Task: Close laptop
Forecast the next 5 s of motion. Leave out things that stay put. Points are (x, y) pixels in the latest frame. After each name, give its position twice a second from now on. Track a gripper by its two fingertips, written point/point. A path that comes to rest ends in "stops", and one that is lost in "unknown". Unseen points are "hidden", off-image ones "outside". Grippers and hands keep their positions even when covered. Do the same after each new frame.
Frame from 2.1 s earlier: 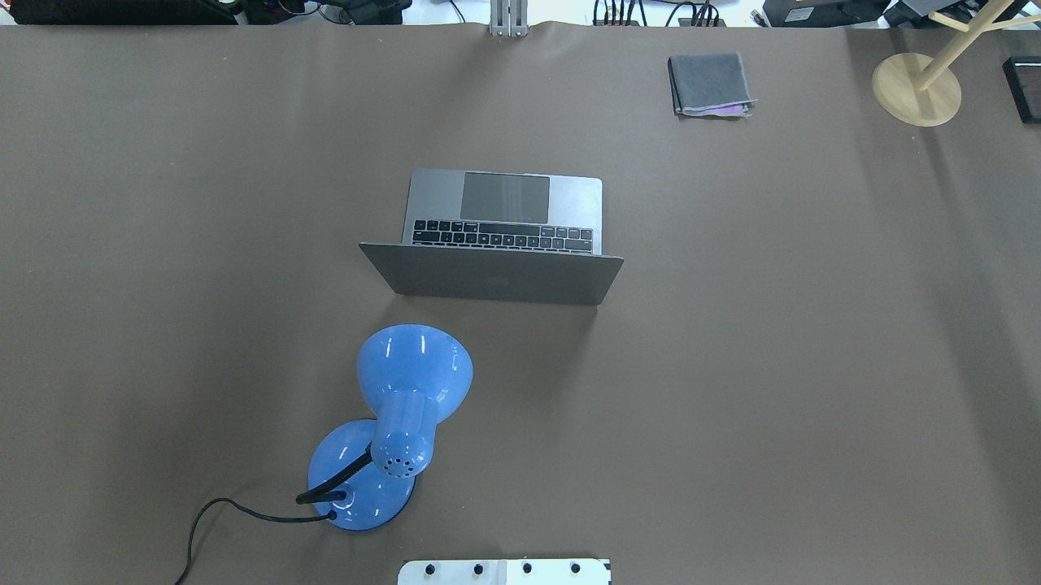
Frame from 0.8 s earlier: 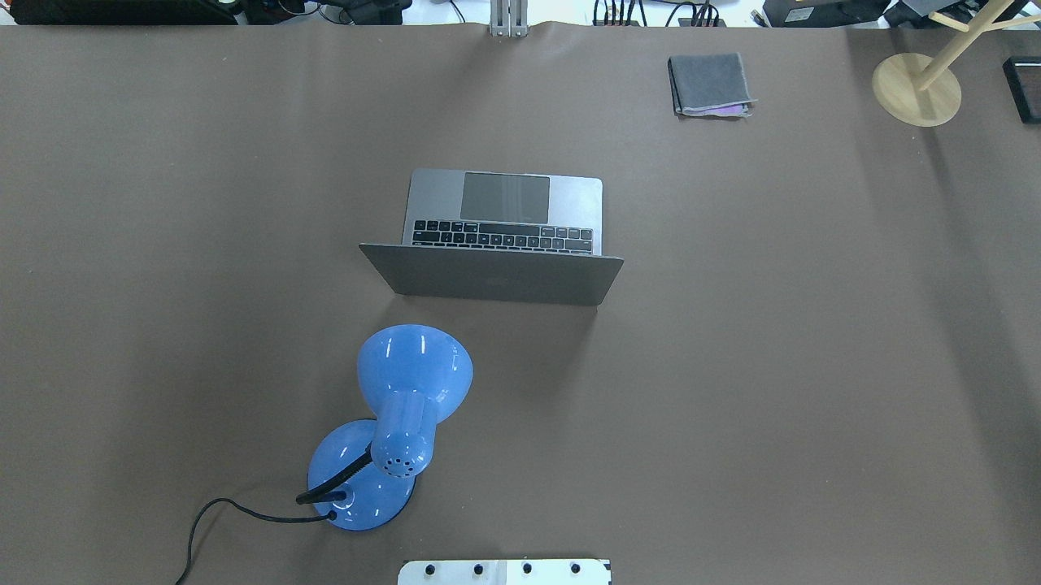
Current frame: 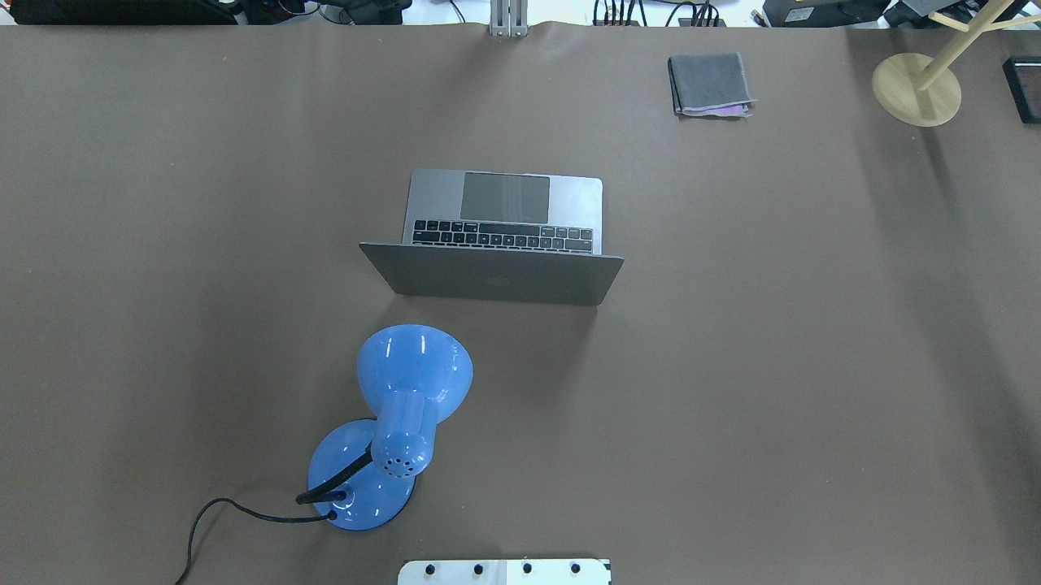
robot's left gripper: outside outside/(28, 127) (141, 198)/(141, 198) (229, 255)/(229, 255) (303, 284)/(303, 284) (361, 301)/(361, 301) (374, 297)/(374, 297) (381, 294)/(381, 294) (392, 276)/(392, 276) (388, 244)/(388, 244) (399, 217)/(399, 217)
robot's right gripper: outside (962, 263)/(978, 262) (897, 288)/(897, 288) (778, 313)/(778, 313) (645, 357)/(645, 357) (590, 356)/(590, 356) (601, 309)/(601, 309) (609, 278)/(609, 278) (606, 264)/(606, 264) (600, 231)/(600, 231) (607, 192)/(607, 192)

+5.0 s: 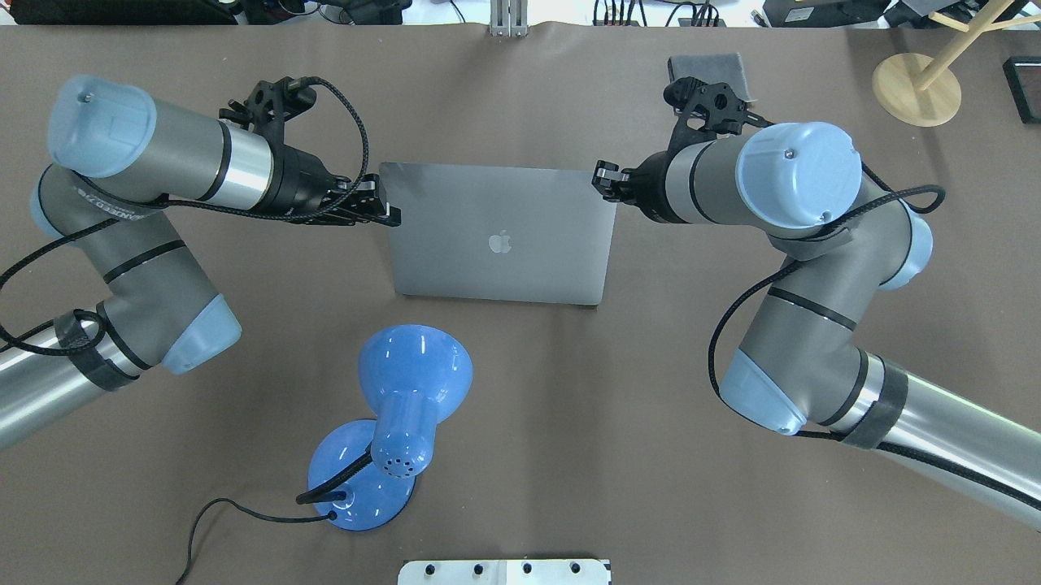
robot's left gripper: (398, 218)/(398, 218) (410, 193)/(410, 193) (412, 176)/(412, 176) (407, 172)/(407, 172) (409, 175)/(409, 175) (389, 163)/(389, 163) (289, 161)/(311, 164) (93, 140)/(155, 164) outside outside outside
robot's right gripper: (606, 194)/(606, 194) (602, 184)/(602, 184) (602, 188)/(602, 188) (609, 197)/(609, 197) (613, 193)/(613, 193) (653, 162)/(654, 162) (751, 137)/(771, 139) (900, 144)/(960, 139) outside outside outside

